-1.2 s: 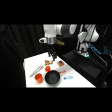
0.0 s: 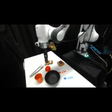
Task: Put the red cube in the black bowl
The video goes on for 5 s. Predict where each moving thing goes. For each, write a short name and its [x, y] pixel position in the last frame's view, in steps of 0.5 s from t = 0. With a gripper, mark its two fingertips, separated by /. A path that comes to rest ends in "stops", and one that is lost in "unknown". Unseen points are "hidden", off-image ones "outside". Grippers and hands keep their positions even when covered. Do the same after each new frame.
red cube: [48, 69] [48, 69] [48, 69] [48, 69] [48, 69] [48, 69] [48, 69] [48, 69] [47, 67] [49, 64] [51, 63]
gripper: [46, 58]/[47, 62] [46, 59]/[45, 64] [47, 61]/[45, 66] [48, 63]/[46, 68] [49, 64]/[48, 69] [49, 66]/[48, 70] [49, 67]/[47, 71] [48, 68]/[48, 71] [48, 66]/[47, 69] [49, 62]/[49, 65] [51, 61]/[51, 63]

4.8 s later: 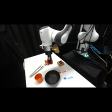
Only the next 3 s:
red cube: [50, 62] [53, 65] [54, 69] [54, 73] [53, 76] [53, 77] [54, 78]
gripper: [50, 61]/[50, 63] [53, 63]/[53, 66] [54, 68]/[55, 72] [54, 73]/[55, 76] [52, 74]/[54, 80] [51, 72]/[53, 79] [52, 66]/[56, 73]

